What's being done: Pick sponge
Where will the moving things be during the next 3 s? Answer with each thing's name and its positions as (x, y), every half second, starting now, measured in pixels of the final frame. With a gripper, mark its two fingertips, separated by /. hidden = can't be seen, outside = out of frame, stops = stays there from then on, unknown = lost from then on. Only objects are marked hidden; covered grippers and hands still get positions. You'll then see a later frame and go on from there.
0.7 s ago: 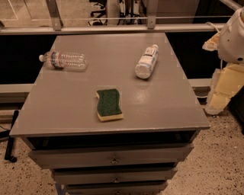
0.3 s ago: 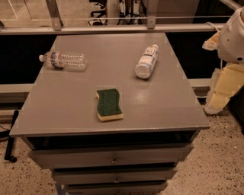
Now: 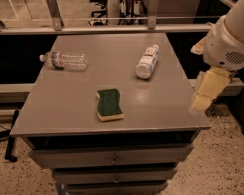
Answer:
green and yellow sponge: (109, 105) (109, 105) (109, 105) (109, 105) (109, 105) (106, 104) (102, 96)
robot gripper: (195, 112)/(193, 50) (152, 115)/(162, 60) (117, 115)/(140, 71) (95, 116)/(127, 82) (86, 118)/(124, 93) (91, 111)/(115, 98) (89, 102)/(110, 91)

